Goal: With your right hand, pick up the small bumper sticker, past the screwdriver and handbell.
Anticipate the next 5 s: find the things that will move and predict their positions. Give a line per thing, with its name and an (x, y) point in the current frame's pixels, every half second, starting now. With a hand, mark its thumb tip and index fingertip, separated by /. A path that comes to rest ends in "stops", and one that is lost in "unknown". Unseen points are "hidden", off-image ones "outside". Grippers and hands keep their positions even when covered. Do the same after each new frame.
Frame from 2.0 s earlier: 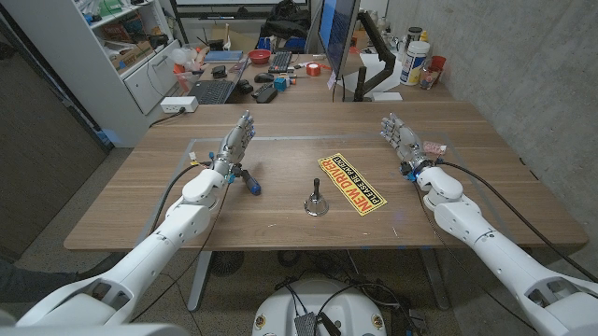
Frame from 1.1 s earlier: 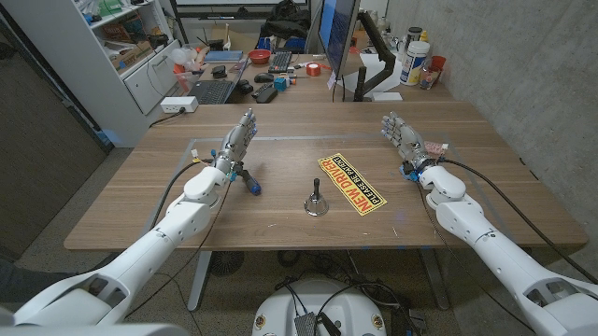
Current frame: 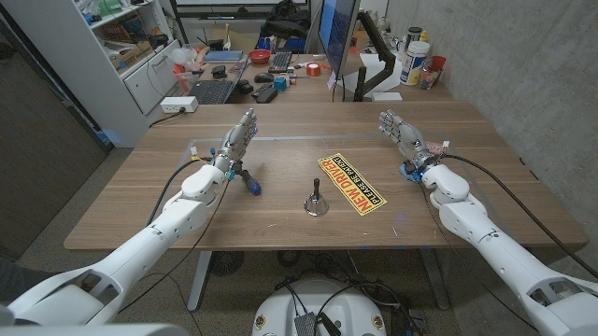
right robot hand: (381, 115)/(389, 110) (380, 114)/(388, 110) (378, 113)/(385, 109) (376, 113)/(381, 110) (373, 114)/(375, 109) (370, 116)/(369, 110) (367, 118)/(366, 110) (366, 119)/(364, 110) (363, 120)/(360, 111) (360, 123)/(356, 114) (357, 127)/(352, 116)

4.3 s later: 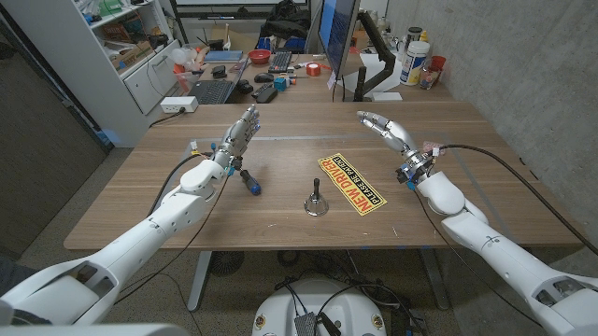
right robot hand: (362, 121)/(357, 113) (359, 126)/(354, 115) (355, 130)/(350, 117) (352, 134)/(347, 119) (349, 139)/(344, 123) (347, 145)/(342, 128) (345, 151)/(341, 135) (344, 158)/(339, 140) (341, 164)/(336, 146) (340, 169)/(334, 150) (338, 175)/(332, 155)

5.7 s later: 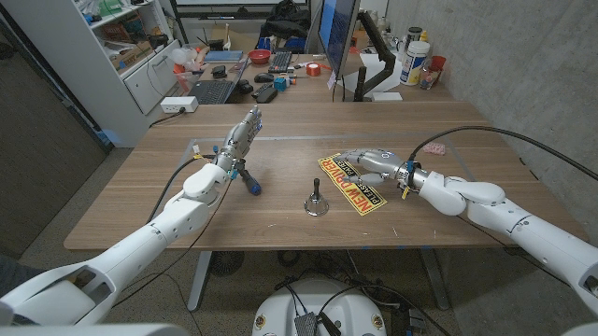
right robot hand: (342, 178)/(334, 160) (349, 182)/(335, 162) (352, 186)/(336, 165) (353, 190)/(337, 172) (354, 191)/(338, 174) (356, 193)/(339, 179) (355, 193)/(338, 182) (354, 192)/(338, 182) stops

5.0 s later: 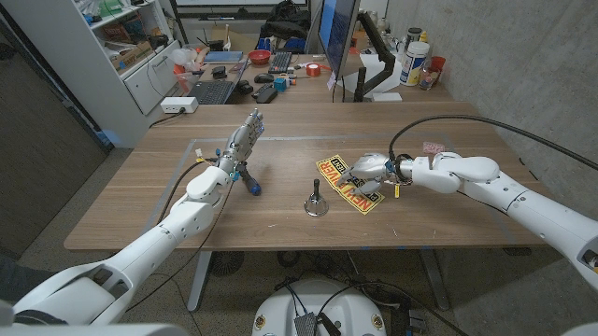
yellow bumper sticker: (349, 184) (349, 185) (349, 185) (348, 184) (348, 183) (347, 182) (346, 178) (346, 174) (345, 170) (345, 166) (347, 162)
right robot hand: (350, 191)/(336, 183) (349, 190)/(336, 184) (348, 189)/(336, 184) (347, 187)/(337, 182) (347, 185)/(337, 180) (347, 182)/(337, 178) (346, 176)/(336, 171) (345, 169)/(335, 165) (345, 165)/(335, 160) (345, 161)/(335, 156) (345, 158)/(335, 152)

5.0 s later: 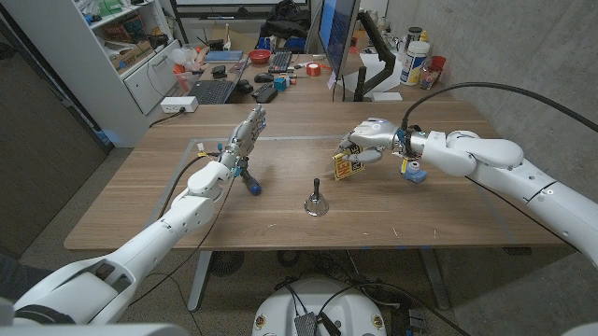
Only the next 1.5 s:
yellow bumper sticker: (347, 162) (348, 157) (349, 152) (350, 147)
right robot hand: (345, 158)/(335, 152) (346, 153)/(336, 148) (347, 148)/(336, 143) (348, 144)/(336, 139)

